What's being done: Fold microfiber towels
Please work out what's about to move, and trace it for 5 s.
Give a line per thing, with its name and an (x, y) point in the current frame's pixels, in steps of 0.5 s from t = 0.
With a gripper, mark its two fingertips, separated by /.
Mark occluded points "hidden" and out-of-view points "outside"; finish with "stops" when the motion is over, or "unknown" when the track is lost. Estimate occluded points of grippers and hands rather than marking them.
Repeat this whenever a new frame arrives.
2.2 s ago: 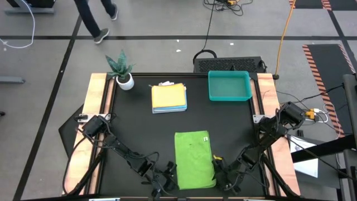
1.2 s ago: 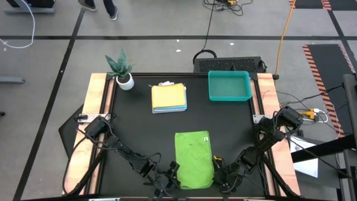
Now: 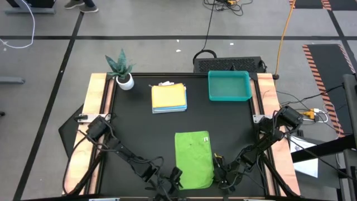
green microfiber towel: (194, 160) (194, 161) (193, 161) (193, 161) (193, 152) (193, 150) (192, 148) stops
left gripper: (182, 187)/(182, 172) (181, 184)/(181, 174) (181, 181)/(180, 175) (180, 176)/(180, 172) (179, 156)/(178, 153) (178, 141)/(178, 139) (178, 138)/(177, 136) (182, 153)/(181, 149) (182, 155)/(181, 151) (179, 146)/(179, 142) (177, 138)/(178, 134)
right gripper: (213, 179)/(214, 170) (213, 179)/(213, 172) (213, 179)/(213, 173) (213, 176)/(214, 172) (210, 157)/(210, 154) (207, 142)/(208, 139) stops

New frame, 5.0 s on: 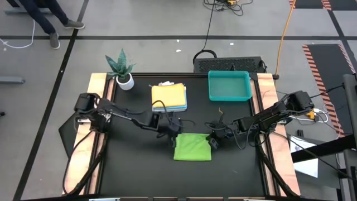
left gripper: (177, 138)/(178, 134) (178, 137)/(179, 134) (180, 136)/(181, 133) (180, 137)/(181, 133) (180, 138)/(182, 132) (179, 136)/(181, 131) (178, 137)/(180, 133) (178, 152)/(178, 145) (177, 154)/(175, 141) (173, 154)/(174, 136) (176, 155)/(176, 140)
right gripper: (206, 139)/(208, 137) (206, 139)/(208, 137) (206, 139)/(208, 137) (206, 138)/(208, 136) (207, 137)/(209, 135) (207, 138)/(209, 135) (208, 142)/(210, 138) (208, 157)/(211, 147) (210, 158)/(212, 145) (211, 161)/(214, 141) (207, 159)/(211, 143)

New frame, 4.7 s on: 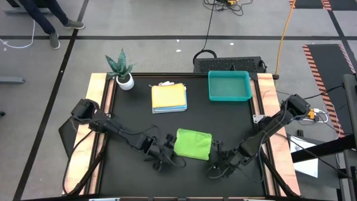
green microfiber towel: (193, 144) (193, 144) (193, 144) (193, 145) (192, 148) (189, 149) (177, 111) (168, 82) (169, 84) (170, 91) (170, 94)
left gripper: (175, 155)/(175, 138) (176, 155)/(177, 141) (176, 152)/(176, 140) (176, 150)/(176, 142) (176, 149)/(175, 145) (173, 145)/(173, 142) (162, 110)/(162, 107) (156, 82)/(156, 80) (157, 84)/(157, 82) (158, 95)/(158, 92) (156, 98)/(156, 94)
right gripper: (210, 159)/(213, 141) (206, 159)/(209, 145) (207, 155)/(211, 143) (207, 153)/(211, 144) (208, 151)/(210, 147) (205, 147)/(205, 144) (192, 107)/(193, 104) (182, 79)/(183, 77) (181, 82)/(182, 80) (182, 92)/(183, 89) (184, 95)/(184, 91)

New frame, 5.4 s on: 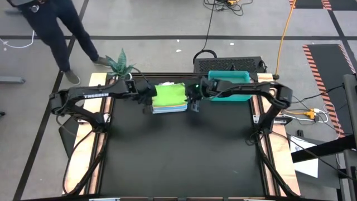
right gripper: (185, 95)/(186, 90) (184, 102)/(185, 98) (185, 102)/(186, 100) (185, 98)/(184, 94) (186, 95)/(183, 88) (185, 93)/(183, 87) (184, 93)/(184, 91) (183, 93)/(185, 94) (182, 94)/(184, 97) (179, 95)/(182, 98) (175, 95)/(179, 99)

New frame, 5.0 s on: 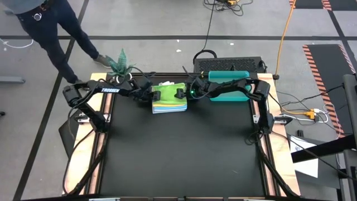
green microfiber towel: (169, 94) (169, 94) (170, 93) (173, 90) (178, 85) (194, 76) (216, 74) (222, 75) (225, 77) (226, 79) (226, 81)
stack of folded towels: (169, 98) (169, 98) (170, 97) (173, 95) (179, 91) (195, 83) (217, 79) (223, 80) (227, 82) (228, 83) (229, 84)
left gripper: (160, 96)/(157, 100) (162, 95)/(159, 99) (163, 95)/(160, 99) (165, 94)/(163, 97) (169, 89)/(168, 93) (184, 80)/(183, 83) (207, 76)/(206, 78) (214, 77)/(213, 80) (218, 78)/(216, 81) stops
right gripper: (175, 95)/(179, 99) (176, 95)/(180, 99) (177, 96)/(180, 99) (180, 93)/(182, 96) (185, 89)/(187, 91) (200, 81)/(202, 84) (218, 77)/(220, 80) (223, 78)/(225, 80) (226, 79)/(228, 82) stops

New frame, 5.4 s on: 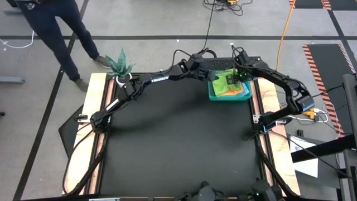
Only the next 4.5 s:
left gripper: (218, 78)/(216, 80) (218, 79)/(216, 81) (219, 80)/(216, 82) (219, 81)/(216, 82) (216, 83)/(214, 84) (216, 85)/(214, 86) stops
right gripper: (227, 80)/(230, 84) (226, 85)/(230, 88) (226, 90)/(230, 91) (224, 90)/(229, 91) (219, 92)/(224, 92) (221, 84)/(226, 84) (224, 80)/(229, 81) (225, 82)/(231, 83) (228, 83)/(233, 83) (229, 92)/(234, 92)

